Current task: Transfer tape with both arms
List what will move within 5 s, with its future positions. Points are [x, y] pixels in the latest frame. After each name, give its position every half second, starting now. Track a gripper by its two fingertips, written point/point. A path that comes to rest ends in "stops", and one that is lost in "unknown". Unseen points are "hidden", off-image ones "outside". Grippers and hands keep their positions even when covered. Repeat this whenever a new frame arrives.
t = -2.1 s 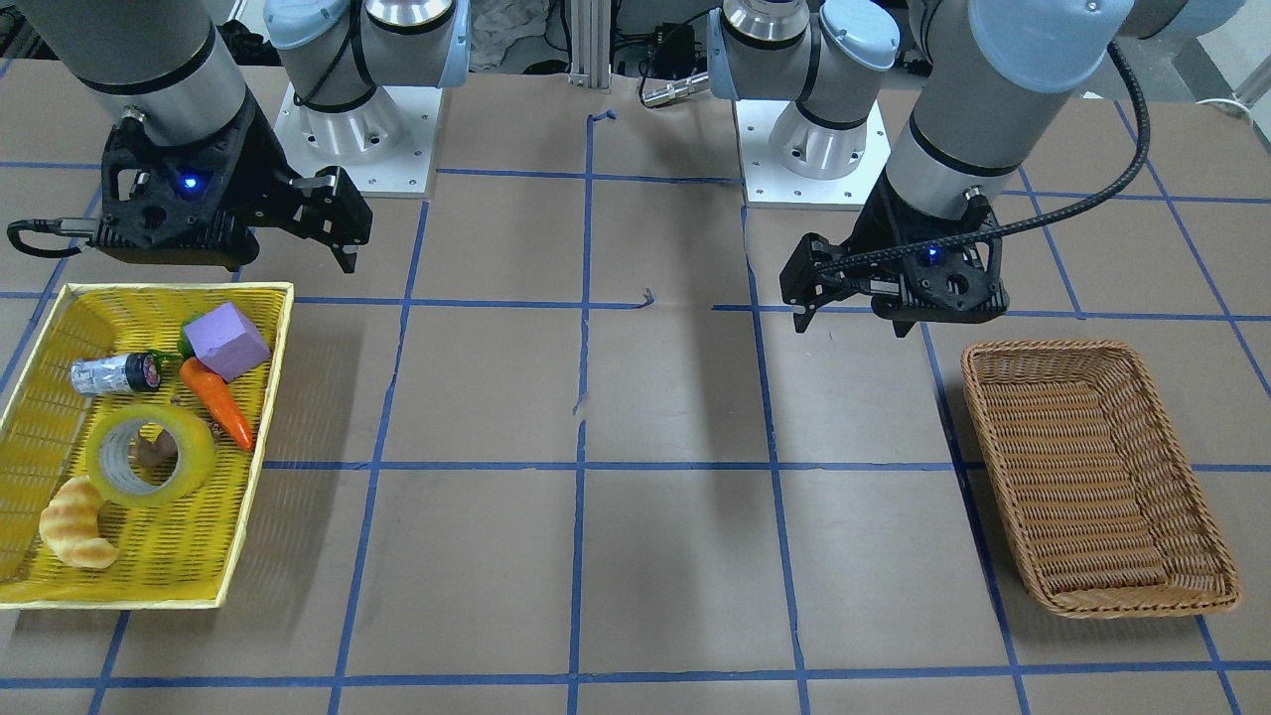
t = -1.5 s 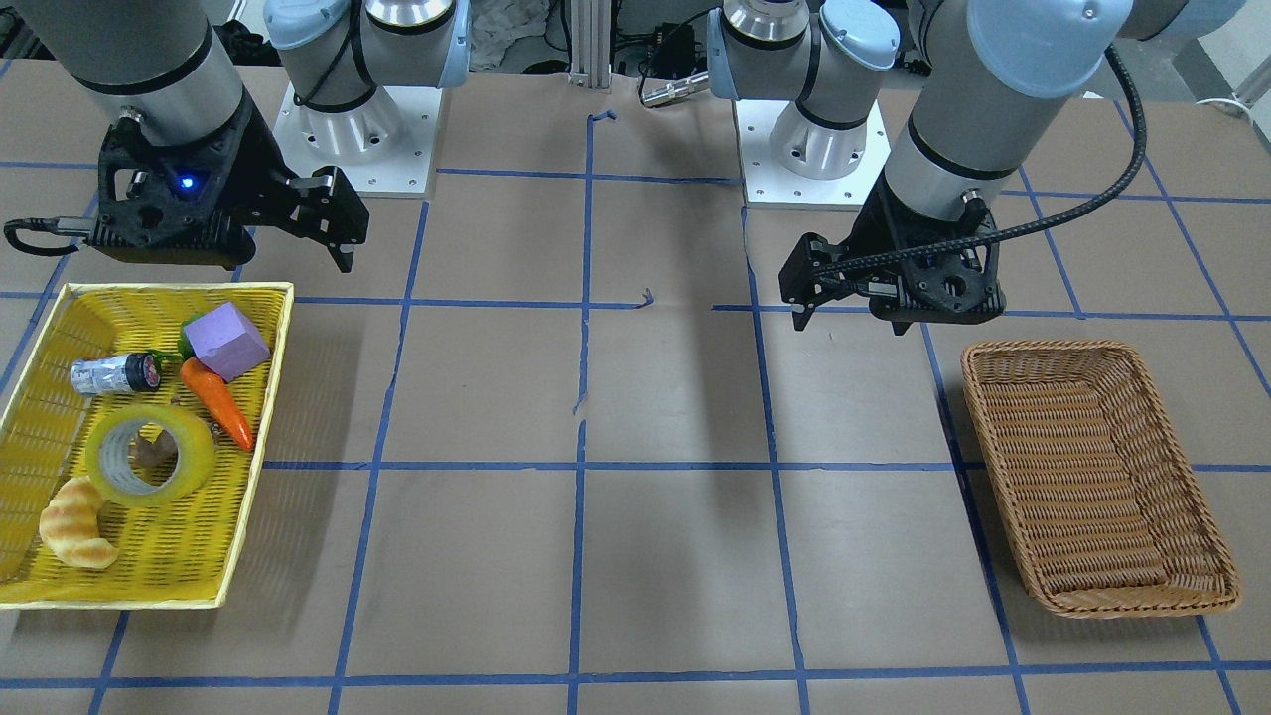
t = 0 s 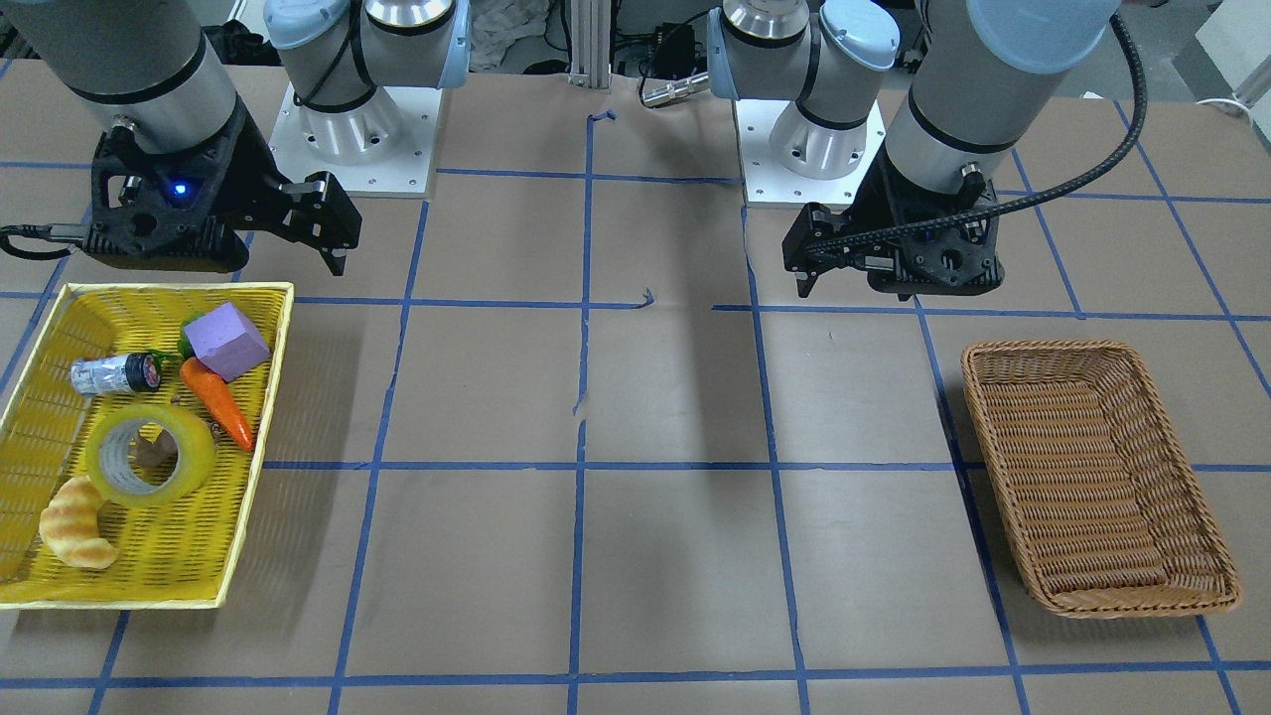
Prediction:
yellow tape roll: [151, 455] [151, 455] [151, 455] [151, 455] [151, 455] [151, 455] [149, 455] [126, 456] [167, 451] [295, 436] [423, 421]
robot's right gripper: [337, 267]/[232, 264] [339, 268]/[235, 265] [297, 289]/[194, 284] [182, 326]/[77, 342] [182, 399]/[92, 439] [195, 436]/[114, 480] [214, 425]/[141, 466] [178, 429]/[153, 441] [152, 420]/[131, 429] [245, 416]/[222, 422] [451, 403]/[431, 405]

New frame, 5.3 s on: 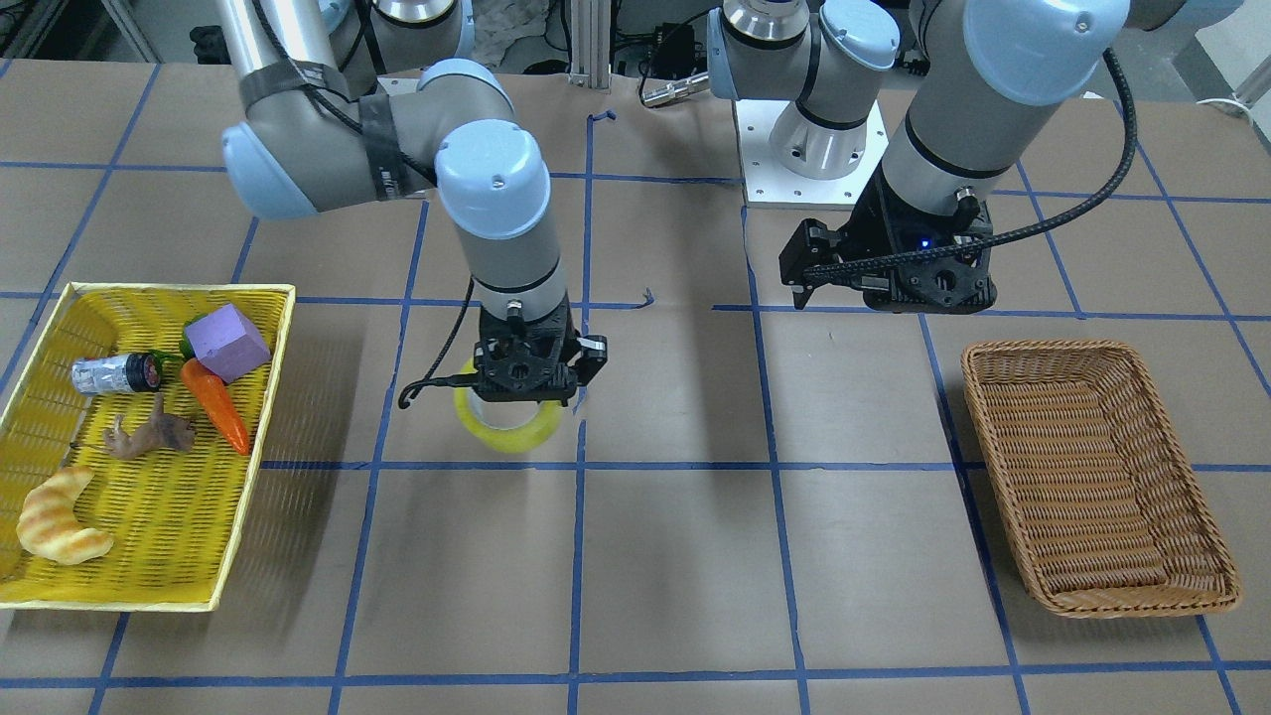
yellow tape roll: [508, 411] [602, 393] [624, 389] [637, 386] [649, 384] [651, 383] [651, 383] [653, 384] [660, 389] [668, 393] [736, 391]
robot's left gripper: [890, 305]/[801, 302] [890, 307]/[801, 304] [890, 311]/[801, 308] [887, 311]/[798, 307] [833, 306]/[750, 298] [768, 320]/[692, 310] [743, 339]/[675, 331] [733, 365]/[667, 357] [726, 396]/[664, 388] [715, 402]/[691, 398] [755, 405]/[739, 402]
robot's right gripper: [559, 398]/[540, 399] [652, 387]/[635, 387] [687, 375]/[661, 375] [654, 383]/[579, 382] [427, 371]/[340, 369] [341, 311]/[246, 309] [345, 303]/[250, 302] [339, 303]/[243, 301] [335, 306]/[237, 303] [341, 301]/[245, 301] [345, 285]/[250, 284]

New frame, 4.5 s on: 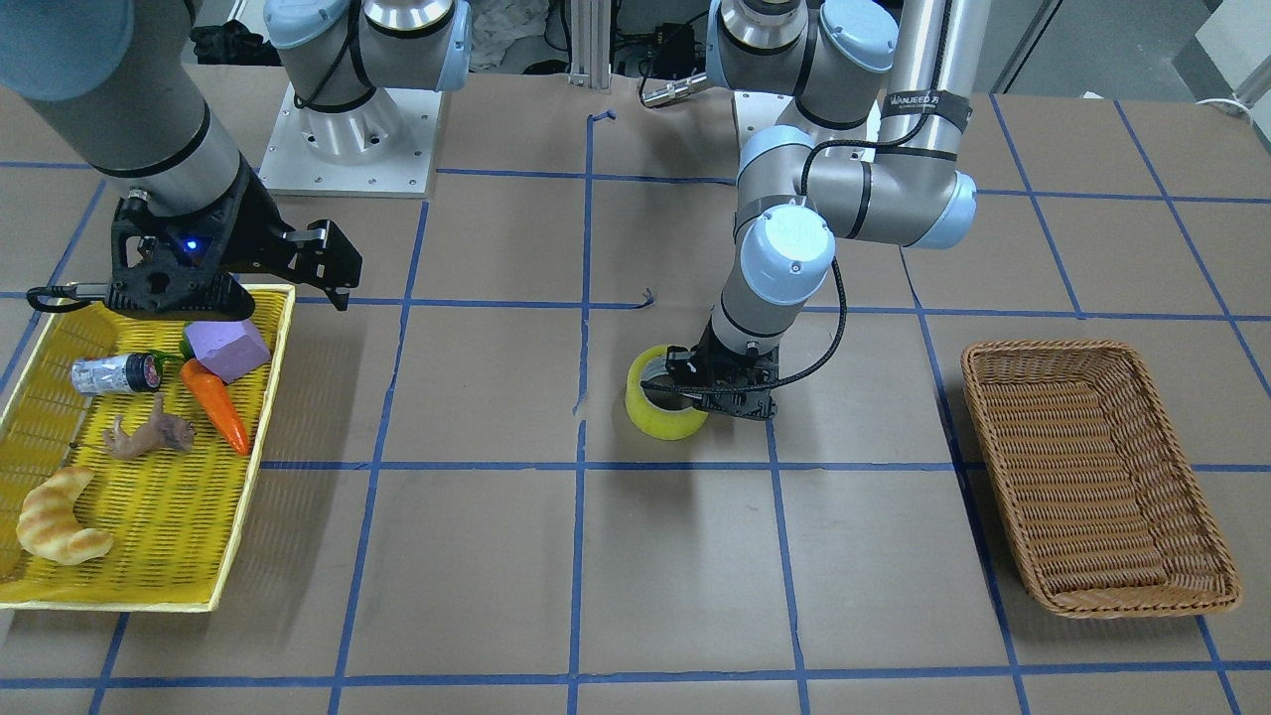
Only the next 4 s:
yellow tape roll: [667, 393] [735, 391] [835, 385] [1008, 372] [1041, 402] [1062, 435] [1080, 465] stops
robot's left gripper: [715, 402]/[690, 398] [753, 405]/[737, 402] [885, 394]/[867, 392] [1060, 385]/[1041, 381] [1143, 412]/[1124, 408] [1136, 461]/[1113, 456] [1183, 464]/[1104, 449] [1153, 448]/[1061, 435] [993, 380]/[906, 377]
robot's right gripper: [341, 301]/[245, 301] [345, 285]/[249, 285] [345, 308]/[247, 309] [346, 296]/[246, 299] [348, 289]/[249, 291] [347, 285]/[248, 288] [346, 286]/[247, 289] [342, 286]/[244, 289] [345, 274]/[246, 277]

